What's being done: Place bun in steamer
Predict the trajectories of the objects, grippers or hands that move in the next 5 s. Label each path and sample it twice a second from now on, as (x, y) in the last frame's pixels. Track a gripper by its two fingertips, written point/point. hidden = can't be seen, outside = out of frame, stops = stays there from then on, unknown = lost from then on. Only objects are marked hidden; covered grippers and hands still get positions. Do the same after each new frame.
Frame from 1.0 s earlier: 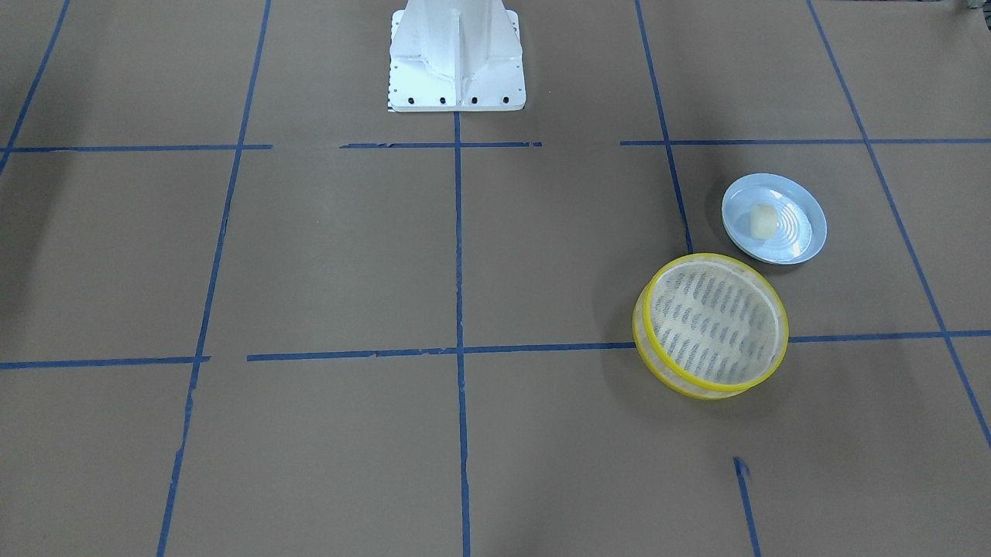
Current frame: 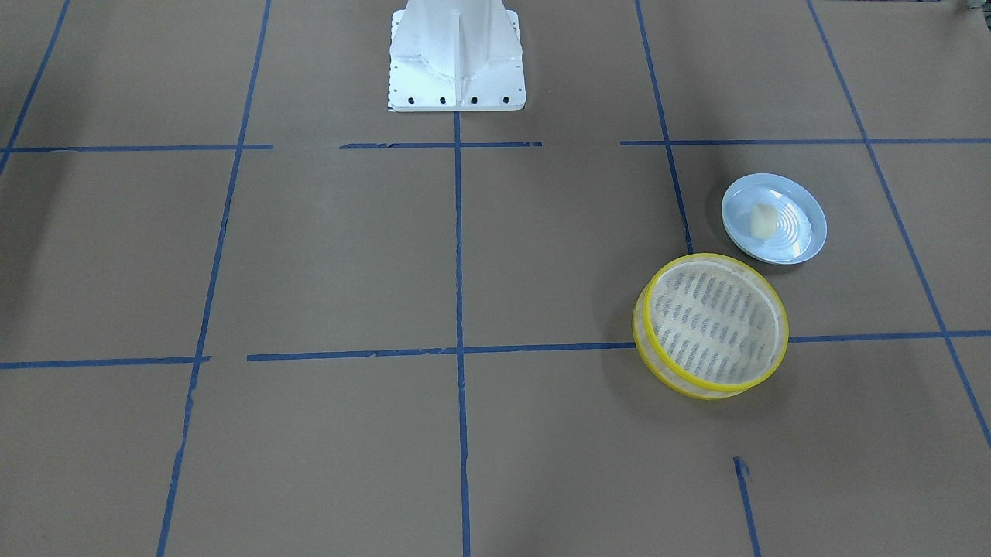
white bun: (763, 221) (763, 221) (763, 221) (763, 221) (763, 221) (764, 220) (765, 218) (764, 222) (744, 262) (724, 302) (711, 308)
robot's left gripper: outside outside/(950, 209) (839, 212)/(791, 207) (791, 207)/(743, 203) (787, 223)/(741, 217) (781, 231)/(741, 226) (771, 229)/(749, 226) (767, 226)/(752, 224) (756, 273)/(739, 272) (724, 309)/(708, 310) (706, 314)/(688, 315)

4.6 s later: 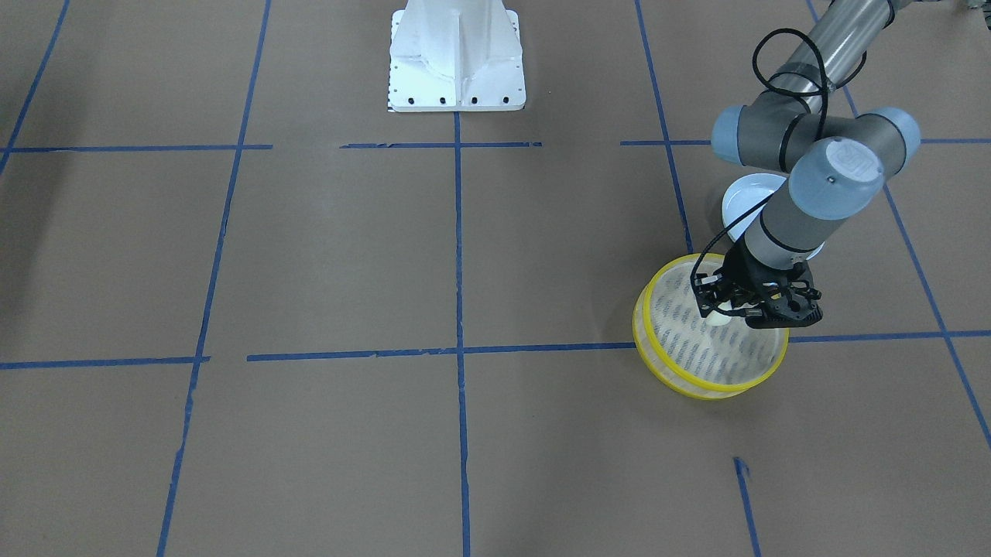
white bun: (722, 308) (710, 308) (701, 308) stops
robot's left gripper: (720, 311)/(703, 311) (705, 314)/(688, 315) (708, 313)/(684, 314) (747, 317)/(693, 319) (837, 299)/(777, 296) outside/(933, 246) outside outside outside stops

